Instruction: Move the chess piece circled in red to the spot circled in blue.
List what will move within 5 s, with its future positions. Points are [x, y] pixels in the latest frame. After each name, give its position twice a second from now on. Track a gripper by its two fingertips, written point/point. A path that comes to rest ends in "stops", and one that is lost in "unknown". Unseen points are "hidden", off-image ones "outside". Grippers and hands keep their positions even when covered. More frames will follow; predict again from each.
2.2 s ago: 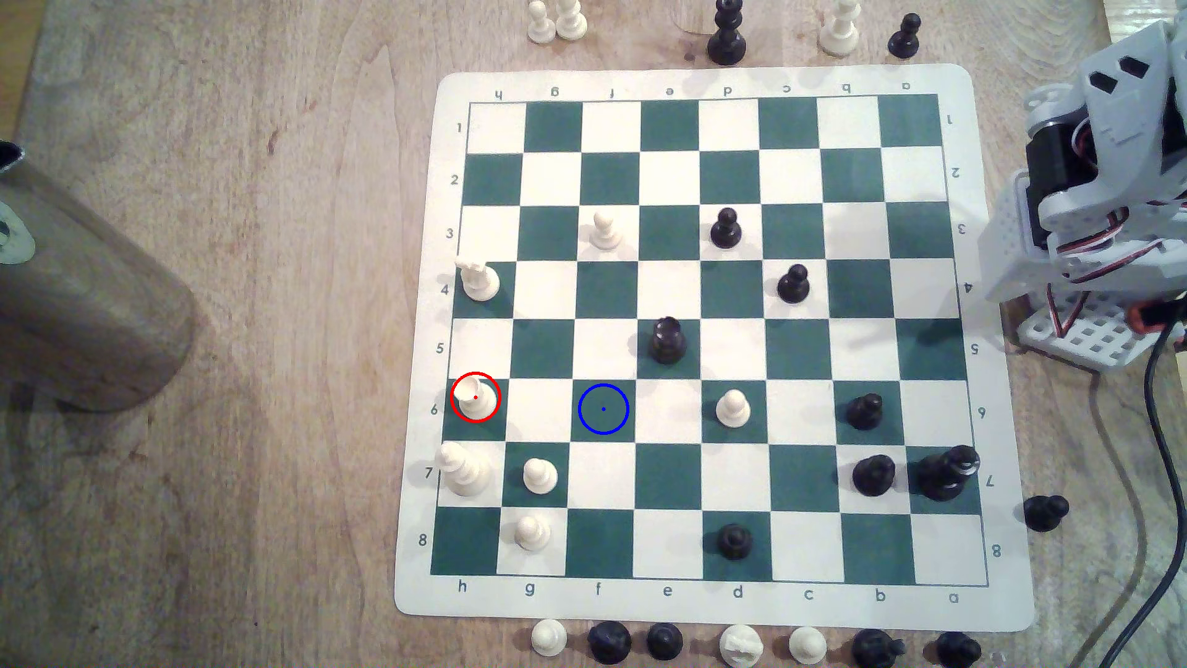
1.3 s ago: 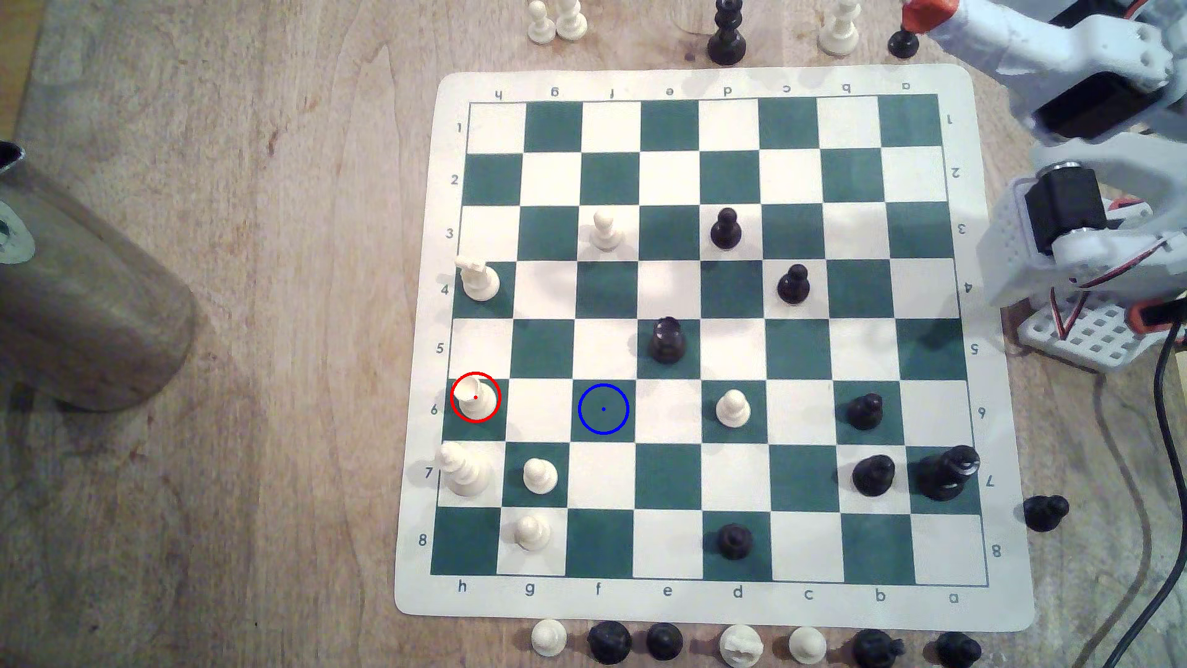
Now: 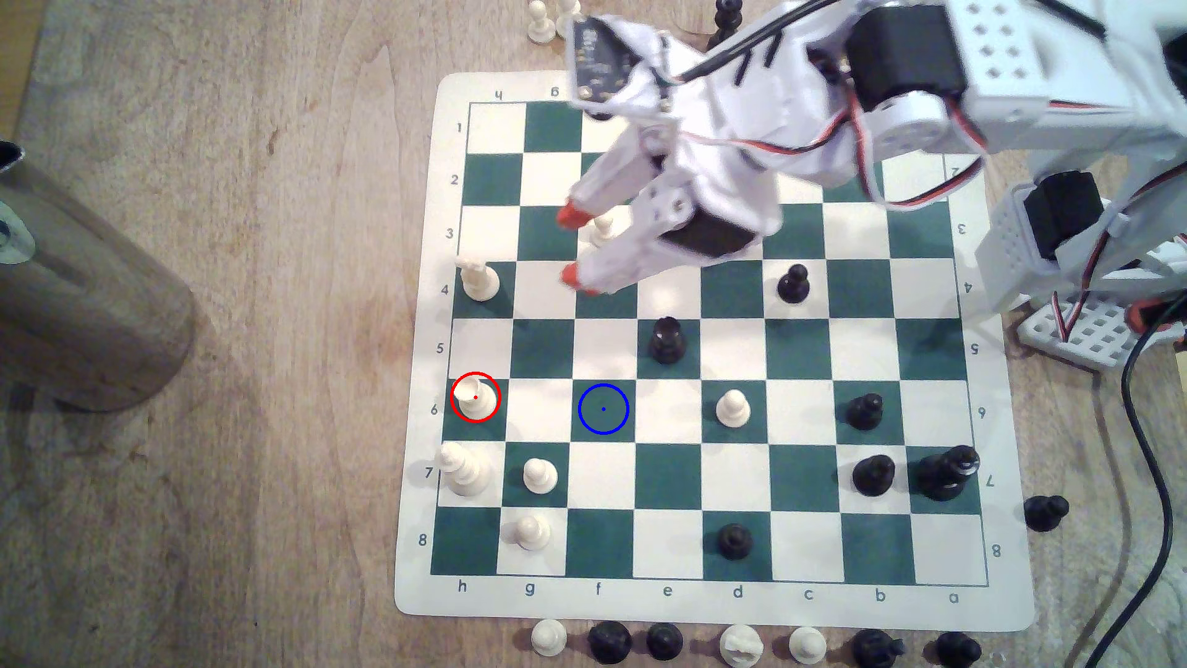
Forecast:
white chess piece: [475, 397] [475, 397] [475, 397] [475, 397] [475, 397] [473, 395] [471, 393] [469, 392] [480, 369] [538, 366] [595, 374]
gripper: [574, 262]/[567, 230] [498, 346]/[494, 316] [477, 393]/[473, 358] [480, 403]/[478, 368] [476, 401]/[474, 367] [476, 400]/[474, 367] [464, 402]/[463, 373] [455, 402]/[455, 387] [439, 390]/[439, 374] [548, 373]/[546, 356] [587, 378]/[584, 362]

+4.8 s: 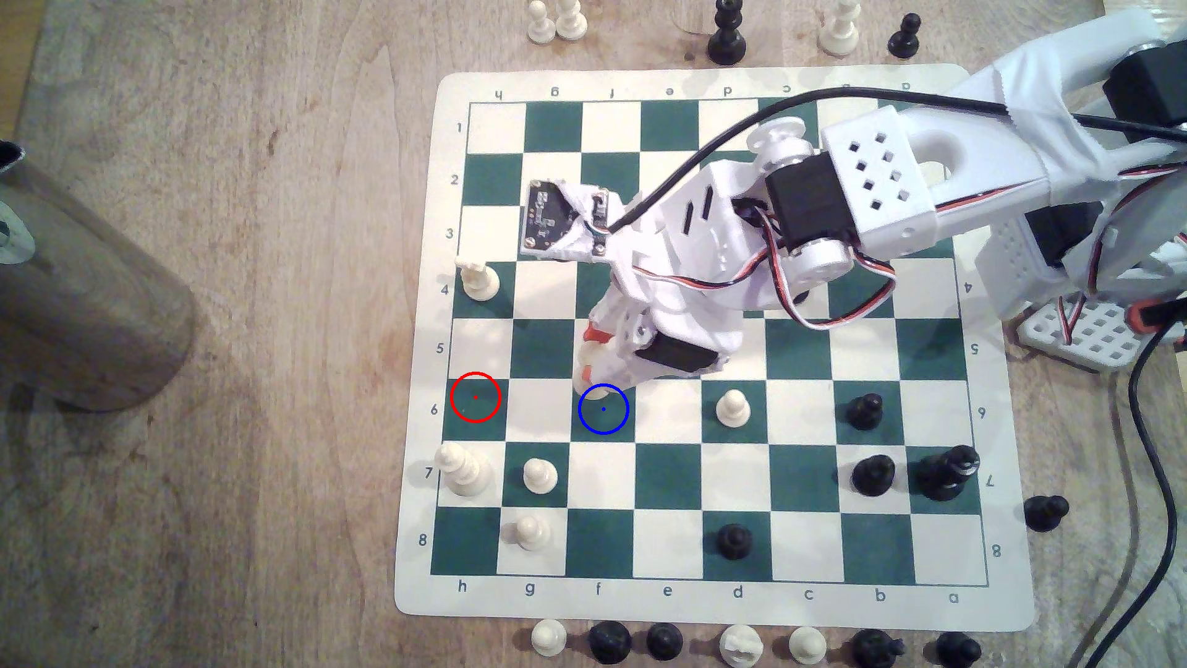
white chess piece: [592, 371] [600, 379] [611, 386] [628, 387] [615, 390] [603, 393] [595, 399] [597, 406] stops
gripper: [585, 378]/[582, 362] [597, 393]/[594, 377] [602, 397]/[599, 380] [619, 393]/[616, 377] [598, 401]/[596, 386] [589, 402]/[587, 387] [574, 410]/[572, 394] [575, 421]/[573, 406] [580, 412]/[577, 393] [612, 391]/[605, 347] [739, 295]/[730, 260]

